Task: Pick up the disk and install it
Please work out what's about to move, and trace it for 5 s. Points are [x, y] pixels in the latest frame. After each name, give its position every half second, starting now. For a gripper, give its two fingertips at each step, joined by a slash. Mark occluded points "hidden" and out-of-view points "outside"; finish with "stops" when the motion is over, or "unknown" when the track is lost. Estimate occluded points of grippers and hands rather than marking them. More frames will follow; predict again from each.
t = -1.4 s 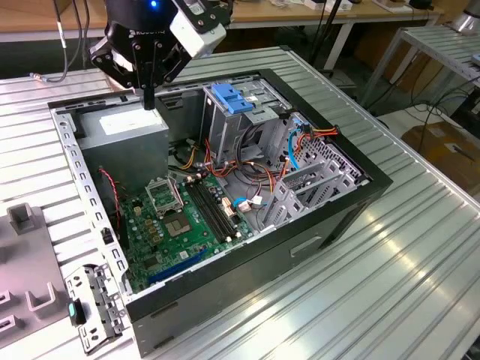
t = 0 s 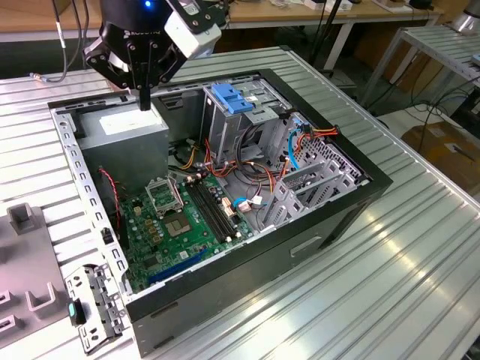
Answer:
gripper: [146, 108]/[146, 108] [145, 109]/[145, 109] [144, 109]/[143, 109] [143, 109]/[142, 109] [141, 109]/[141, 110] [140, 110]/[140, 110] [139, 110]/[139, 110] [138, 110]/[137, 110] [137, 111]/[136, 111] stops

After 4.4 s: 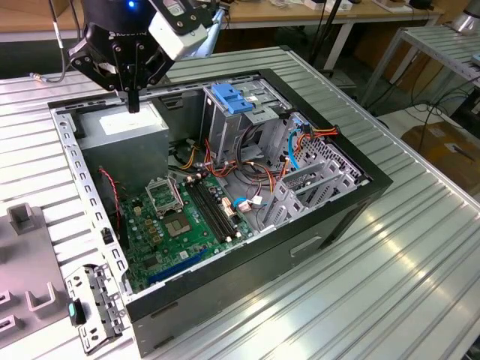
gripper: [136, 111]/[135, 111] [134, 111]/[133, 111] [132, 111]/[132, 112] [131, 112]/[131, 112] [128, 112]/[128, 112] [124, 113]/[124, 113] [121, 114]/[121, 114] [117, 115]/[117, 115] [115, 115]/[115, 115] [112, 116]/[112, 116] [109, 117]/[109, 117]

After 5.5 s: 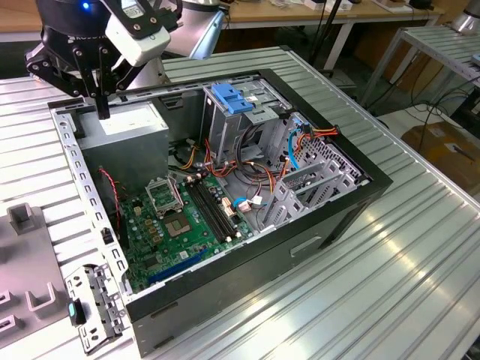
gripper: [106, 117]/[106, 118] [103, 118]/[103, 118] [99, 119]/[99, 119] [96, 120]/[96, 120] [94, 120]/[93, 120] [91, 121]/[91, 121] [88, 121]/[87, 122] [84, 122]/[84, 122] [79, 123]/[79, 123] [73, 125]/[73, 125] [66, 126]/[66, 126]

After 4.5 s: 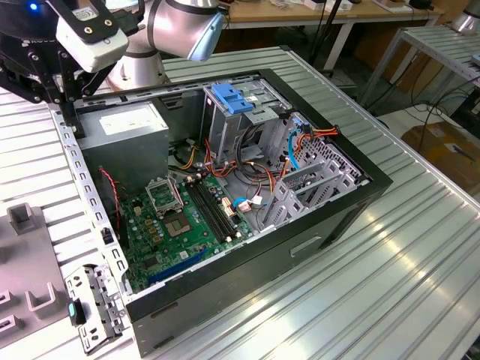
gripper: [73, 125]/[73, 125] [66, 126]/[66, 126] [60, 128]/[60, 128] [52, 129]/[52, 129] [45, 131]/[45, 131] [28, 134]/[27, 134] [21, 135]/[21, 135] [21, 135]/[20, 135] [16, 136]/[15, 136] [2, 138]/[2, 139] outside

